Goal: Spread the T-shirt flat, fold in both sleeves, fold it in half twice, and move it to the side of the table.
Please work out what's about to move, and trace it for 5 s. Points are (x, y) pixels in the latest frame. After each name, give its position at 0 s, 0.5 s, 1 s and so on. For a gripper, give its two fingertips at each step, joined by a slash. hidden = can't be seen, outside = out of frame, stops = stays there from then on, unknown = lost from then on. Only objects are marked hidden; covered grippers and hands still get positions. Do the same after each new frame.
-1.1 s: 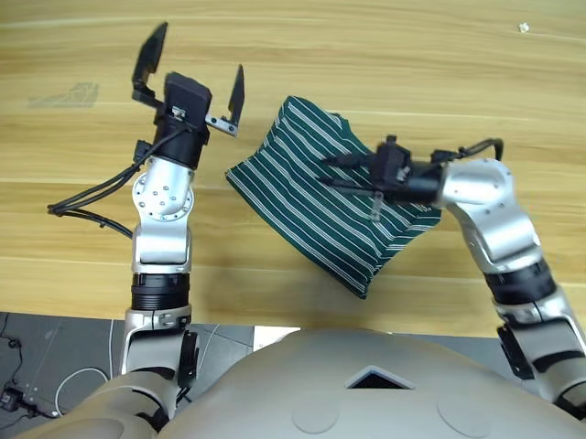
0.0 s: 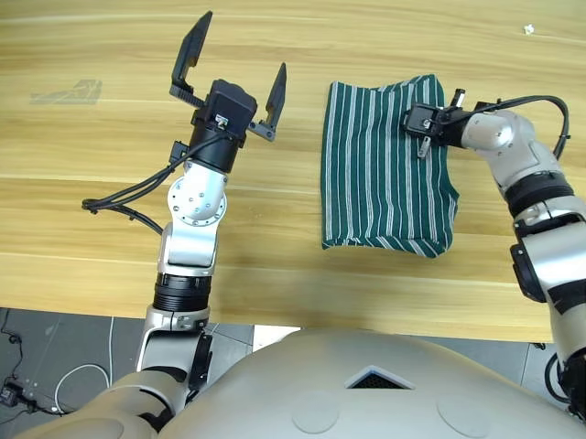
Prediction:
green striped T-shirt: (387, 166) (384, 185) (381, 194) (380, 195) (380, 195) (380, 195) (380, 195) (380, 195) (380, 195) (373, 198) (360, 207)
left gripper: (211, 11)/(284, 62) (219, 27)/(283, 82) (277, 133)/(293, 176) (298, 223)/(292, 252) (315, 230)/(307, 257) (325, 239)/(318, 266) (325, 241)/(318, 266) (327, 243)/(322, 265) (328, 248)/(325, 262) (321, 263)/(319, 270) (314, 279)/(314, 286)
right gripper: (407, 118)/(406, 126) (419, 82)/(411, 96) (451, 152)/(438, 170) (431, 235)/(427, 254) (427, 213)/(419, 236) (448, 218)/(444, 241) (436, 247)/(437, 270) (422, 245)/(426, 269) (414, 254)/(419, 268) (409, 257)/(413, 265) (422, 250)/(423, 260)

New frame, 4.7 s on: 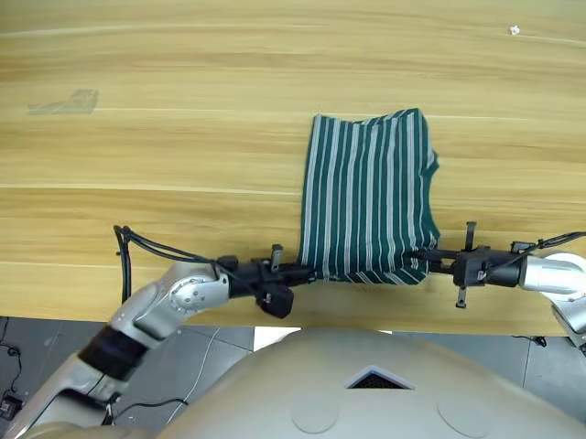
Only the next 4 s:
green striped T-shirt: (368, 200) (354, 211) (359, 195) (358, 173) (361, 161) (366, 154) (366, 154) (365, 150) (458, 157)
left gripper: (316, 271)/(315, 276) (313, 284)/(313, 292) (291, 221)/(290, 229) (302, 134)/(302, 140) (270, 85)/(286, 103) (253, 84)/(292, 117) (208, 77)/(269, 101) (204, 80)/(272, 100) (208, 81)/(276, 98)
right gripper: (406, 255)/(410, 262) (432, 247)/(432, 259) (428, 195)/(428, 207) (424, 139)/(423, 151) (419, 102)/(412, 119) (435, 93)/(422, 109) (398, 95)/(387, 114) (350, 110)/(344, 128) (440, 124)/(437, 136)

